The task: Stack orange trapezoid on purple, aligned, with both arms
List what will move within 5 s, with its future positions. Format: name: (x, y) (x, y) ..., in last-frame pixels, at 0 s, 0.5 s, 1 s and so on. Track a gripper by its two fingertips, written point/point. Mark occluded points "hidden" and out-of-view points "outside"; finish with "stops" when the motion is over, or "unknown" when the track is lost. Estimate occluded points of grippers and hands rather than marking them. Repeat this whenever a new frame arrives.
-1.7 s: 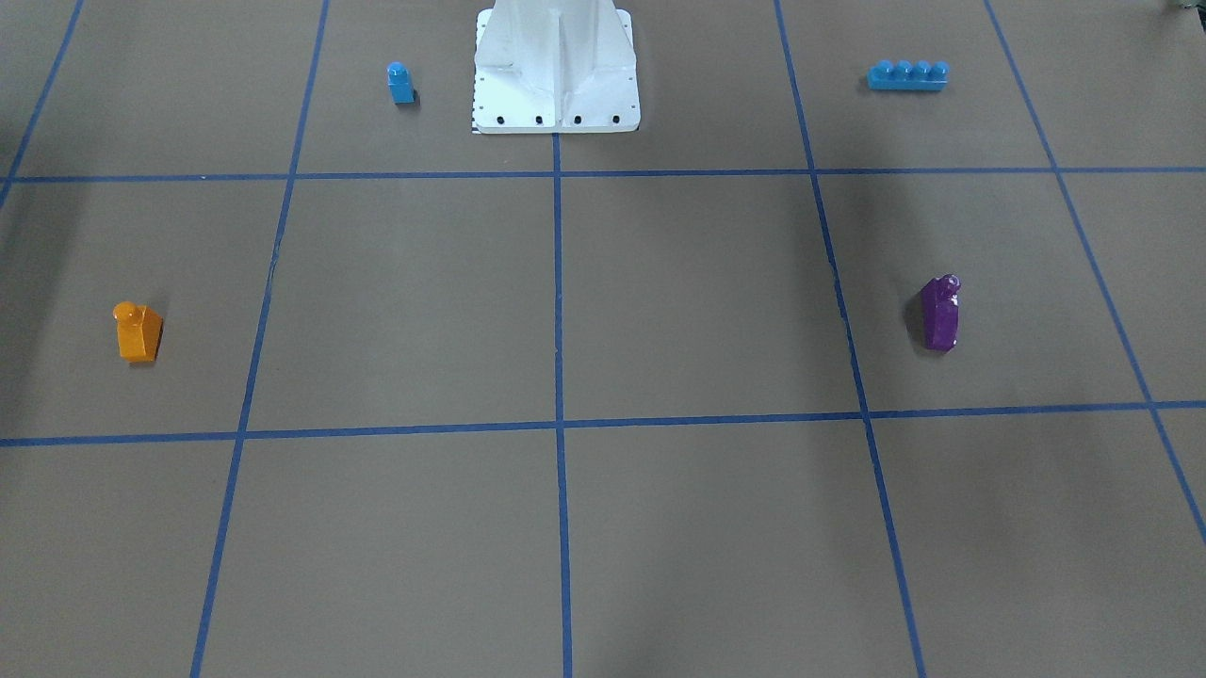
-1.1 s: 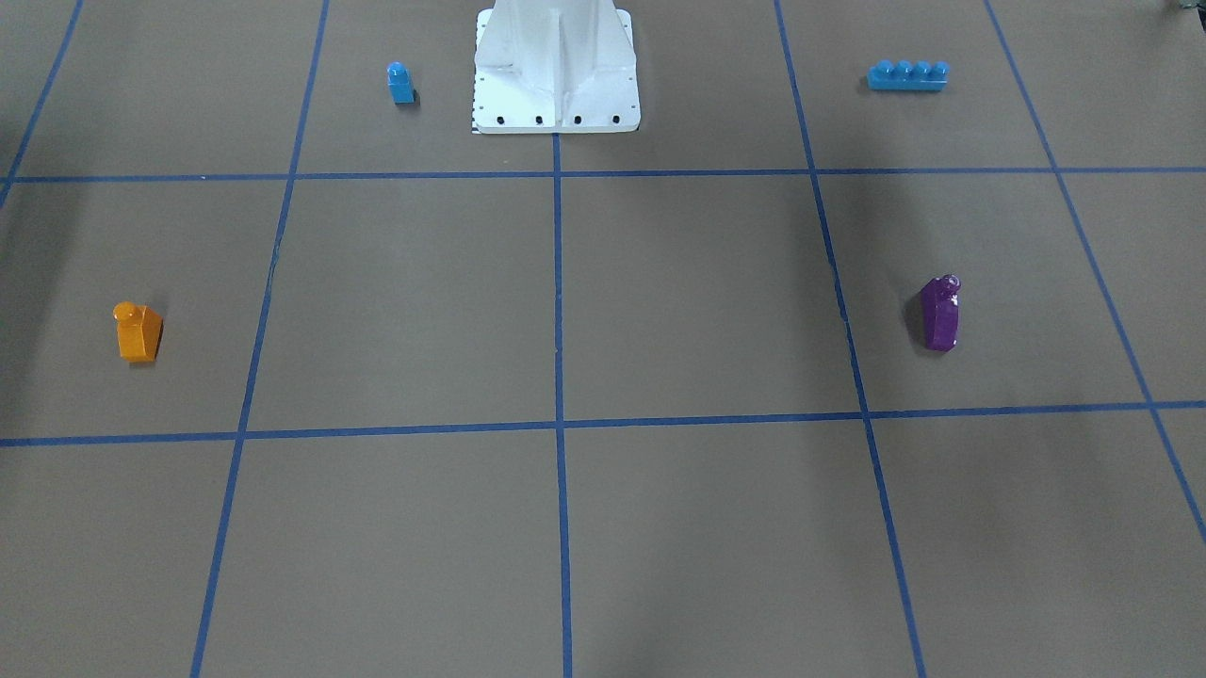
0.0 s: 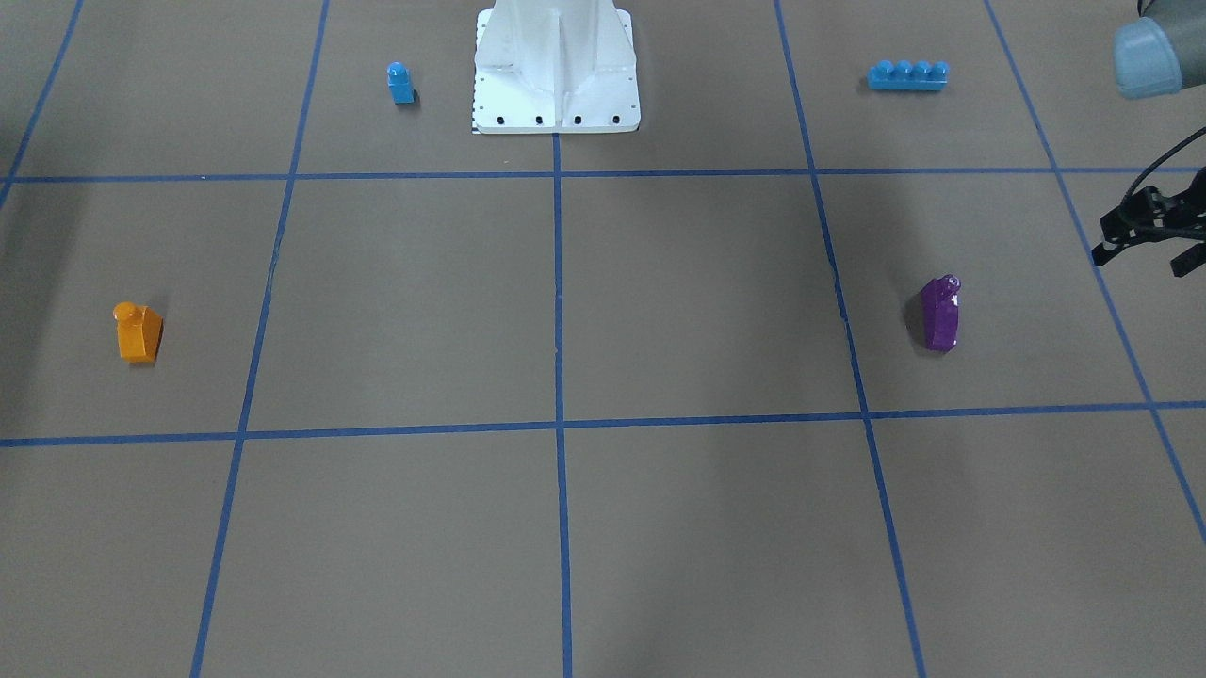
purple trapezoid block: (940, 313) (940, 313) (940, 313) (940, 313) (910, 318) (878, 325) (806, 338) (691, 359) (576, 380) (547, 387) (550, 389)
robot's left gripper: (1169, 272)/(1096, 262) (1039, 280)/(975, 275) (988, 284)/(927, 279) (971, 291)/(913, 284) (951, 293)/(924, 289) (926, 288)/(902, 283) (808, 319)/(783, 310) (653, 340)/(630, 329) (575, 365)/(553, 353) (576, 374)/(556, 362) (582, 376)/(548, 357)

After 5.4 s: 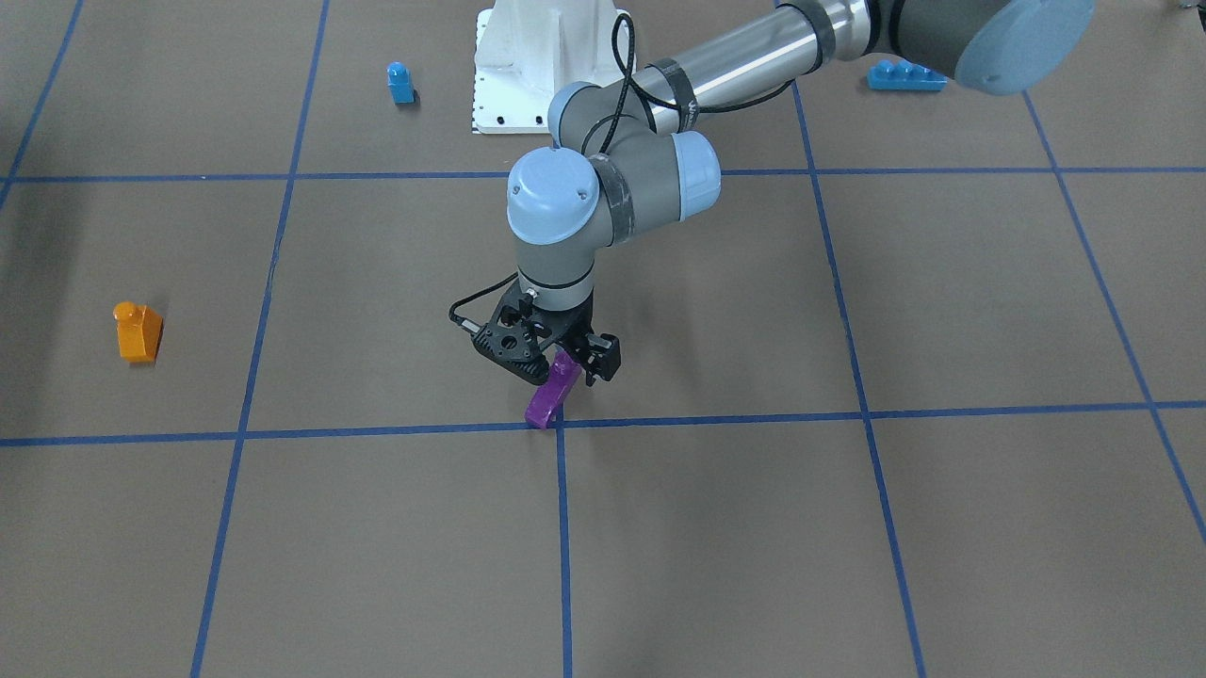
orange trapezoid block: (138, 333) (138, 333) (138, 333) (138, 333) (138, 333) (140, 334) (149, 335) (207, 342) (346, 359) (467, 371) (501, 363)
robot's left gripper: (586, 386)/(528, 353) (612, 360)/(542, 327) (730, 312)/(653, 278) (767, 305)/(689, 270) (766, 304)/(688, 269) (768, 304)/(690, 270) (771, 303)/(694, 268) (832, 313)/(750, 280) (995, 342)/(907, 304) (1158, 344)/(1063, 305) (1179, 344)/(1086, 306)
robot's right gripper: outside outside (101, 308)/(32, 310) (165, 311)/(98, 313) (168, 322)/(102, 324) (164, 331)/(122, 332) (162, 329)/(138, 330) (202, 348)/(177, 348) (347, 366)/(321, 361) (506, 370)/(482, 359) (566, 346)/(544, 334)

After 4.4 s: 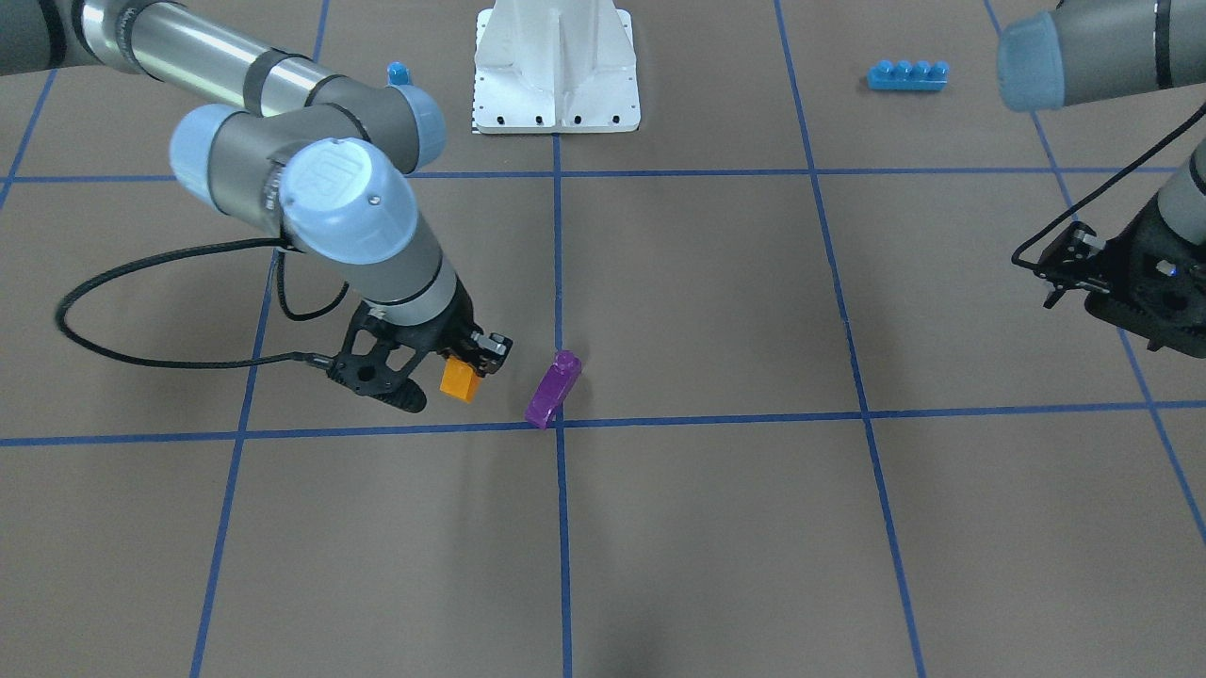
orange trapezoid block: (462, 373) (495, 365) (528, 356) (546, 354) (550, 356) (553, 359) stops
robot's left gripper: (1145, 345)/(1050, 305) (1179, 344)/(1085, 306) stops
robot's right gripper: (482, 372)/(456, 362) (563, 349)/(541, 337) (566, 353)/(544, 340) (570, 358)/(548, 345) (575, 364)/(553, 352) stops

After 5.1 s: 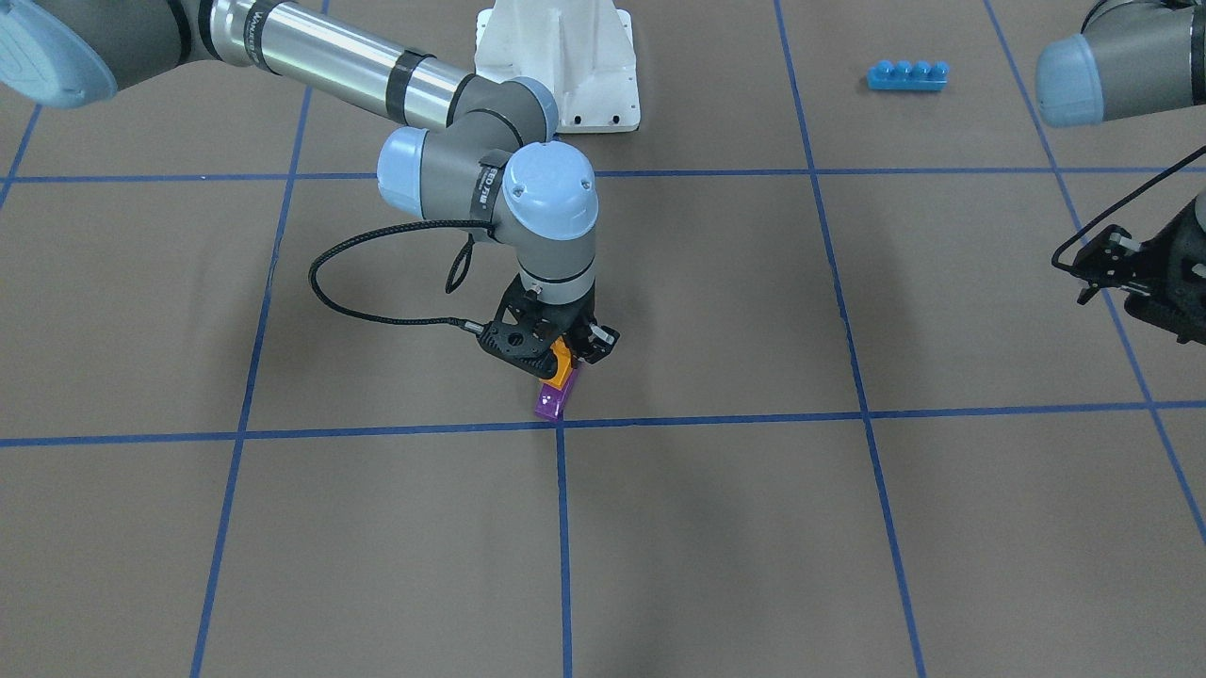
robot's left gripper: (1177, 337)/(1086, 301) (1177, 336)/(1086, 300) (1177, 336)/(1085, 299) (1181, 334)/(1089, 297) outside/(1174, 281) outside outside outside outside outside outside
robot's right gripper: (576, 365)/(554, 355) (578, 367)/(556, 357) (594, 373)/(548, 351) (602, 364)/(537, 339) (401, 347)/(325, 337) (50, 350)/outside outside outside outside stops

